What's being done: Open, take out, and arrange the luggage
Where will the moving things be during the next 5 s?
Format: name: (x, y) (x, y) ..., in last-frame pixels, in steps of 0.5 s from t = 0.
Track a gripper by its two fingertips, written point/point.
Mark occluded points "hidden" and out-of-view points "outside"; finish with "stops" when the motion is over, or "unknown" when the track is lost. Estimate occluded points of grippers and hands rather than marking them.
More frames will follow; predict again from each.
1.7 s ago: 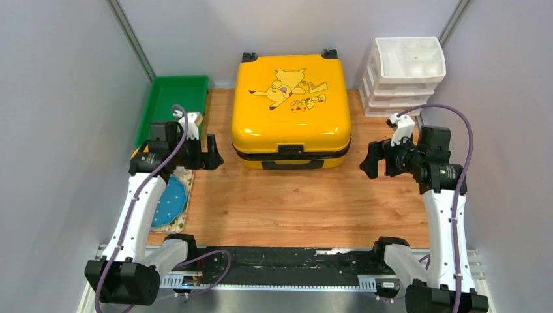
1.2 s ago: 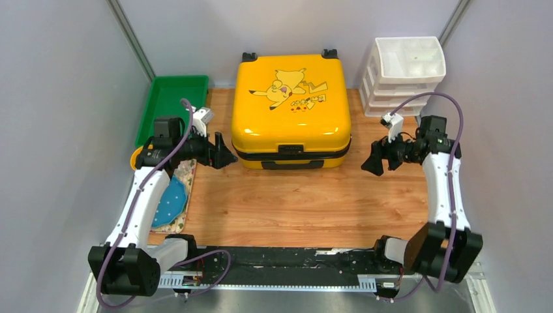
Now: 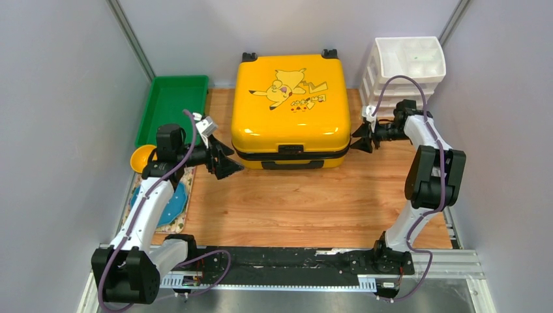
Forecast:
robot's left gripper: (234, 152)/(243, 166) (234, 153)/(243, 166) (234, 152)/(243, 164) (234, 153)/(244, 165) (234, 154)/(244, 166) (234, 155)/(244, 167) (235, 156)/(244, 167) (235, 156)/(244, 167) (232, 153)/(242, 162) (209, 129)/(225, 132) (218, 126)/(229, 127)
robot's right gripper: (350, 146)/(351, 136) (342, 150)/(342, 143) (337, 154)/(337, 146) (336, 154)/(337, 154) (334, 158)/(336, 150) (334, 160)/(336, 148) (335, 156)/(336, 147) (336, 153)/(336, 153) (333, 158)/(333, 158) (330, 163)/(330, 163) (325, 168)/(325, 168)

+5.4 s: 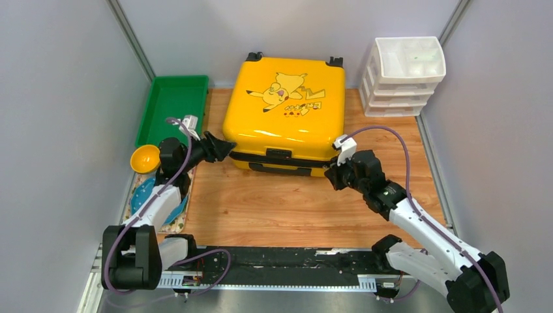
robot's left gripper: (227, 143)/(237, 143) (242, 164)/(250, 165) (245, 166)/(252, 166) (244, 171)/(250, 170) (235, 168)/(244, 171) (248, 176)/(258, 184) (255, 174)/(266, 182) (255, 162)/(265, 167) (263, 164)/(263, 164) (264, 166)/(264, 166) (267, 167)/(267, 167)
robot's right gripper: (323, 174)/(323, 174) (301, 175)/(301, 175) (278, 174)/(278, 174) (264, 176)/(264, 176) (246, 175)/(253, 171) (295, 149)/(307, 143) (304, 148)/(316, 141) (310, 149)/(322, 142) stops

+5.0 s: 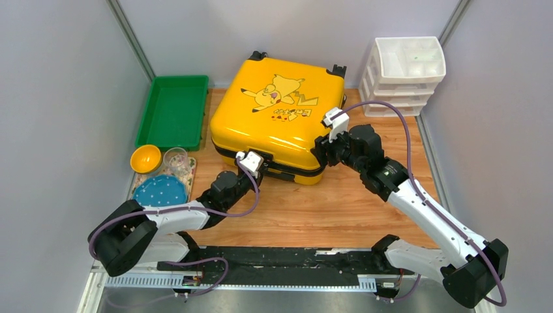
robot's left gripper: (267, 167)/(267, 167) (267, 166)/(267, 166) (256, 166)/(256, 166) (255, 167)/(255, 167) (254, 167)/(254, 167) (235, 162)/(235, 162) (238, 167)/(238, 167) (228, 165)/(228, 165) (228, 165)/(228, 165) stops
robot's right gripper: (310, 151)/(321, 143) (309, 150)/(321, 142) (297, 180)/(303, 165) (274, 191)/(277, 178) (265, 184)/(268, 172) (274, 177)/(274, 176) (298, 179)/(299, 179) (311, 200)/(313, 189) (276, 190)/(279, 178) (276, 190)/(278, 180) (281, 185)/(281, 183)

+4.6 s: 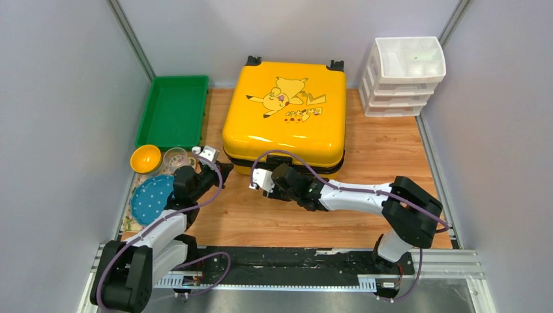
yellow Pikachu suitcase: (285, 119) (285, 119) (285, 119) (285, 119) (285, 119) (289, 122) (300, 130) (308, 135) (312, 137) stops
robot's left gripper: (232, 165)/(232, 165) (232, 164)/(232, 164) (230, 165)/(230, 165) (230, 167)/(230, 167) (230, 167)/(230, 167) (229, 166)/(229, 166) (238, 172)/(238, 172) (242, 144)/(242, 144) (248, 108)/(248, 108) (236, 116)/(236, 116) (221, 99)/(233, 108)
robot's right gripper: (278, 190)/(280, 181) (281, 184)/(281, 184) (302, 196)/(302, 196) (283, 195)/(287, 179) (273, 189)/(277, 173) (277, 180)/(278, 179) (306, 195)/(306, 194) (319, 205)/(319, 204) (324, 206)/(324, 205) (336, 212)/(335, 199) (330, 207)/(334, 186)

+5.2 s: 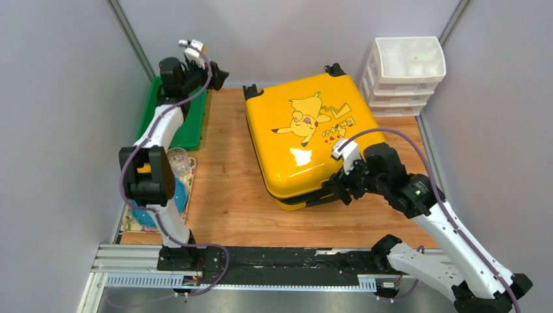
yellow Pikachu suitcase: (314, 139) (314, 139) (314, 139) (309, 145) (289, 135) (287, 135) (287, 135) (283, 132) (283, 132) (286, 129) (291, 125)
robot's left gripper: (213, 67)/(228, 73) (239, 72)/(254, 75) (252, 65)/(267, 74) (243, 94)/(252, 102) (223, 116)/(234, 122) (209, 116)/(225, 122) (209, 136)/(221, 147) (209, 133)/(219, 152) (210, 153)/(213, 173) (219, 157)/(221, 171) (234, 152)/(238, 165)
robot's right gripper: (332, 191)/(345, 176) (370, 173)/(386, 176) (373, 192)/(386, 199) (364, 185)/(373, 191) (353, 141)/(361, 144) (361, 125)/(376, 129) (341, 140)/(348, 149) (341, 135)/(346, 146) (340, 135)/(344, 147) (342, 123)/(345, 136) (351, 101)/(355, 114)

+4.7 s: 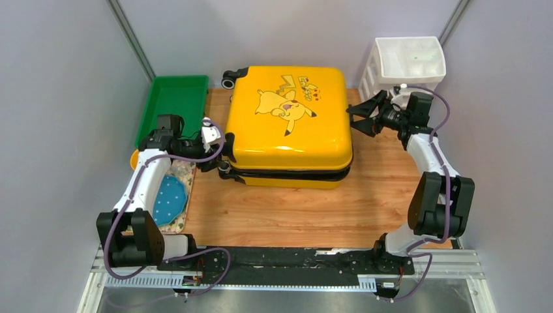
robot's left gripper: (223, 150)/(227, 164) (237, 155)/(242, 167) (233, 149)/(238, 160) (209, 151)/(219, 164) (205, 171)/(214, 181) (222, 182)/(227, 191) (227, 170)/(232, 180) (235, 168)/(238, 176) (236, 167)/(240, 174) (239, 168)/(241, 172) (238, 170)/(238, 170)
robot's right gripper: (345, 109)/(349, 122) (350, 107)/(359, 118) (347, 114)/(361, 116) (284, 130)/(293, 104) (237, 156)/(239, 131) (287, 158)/(295, 133) (311, 161)/(323, 140) (316, 162)/(329, 142) (316, 165)/(329, 145) (316, 166)/(329, 147) (317, 169)/(329, 151)

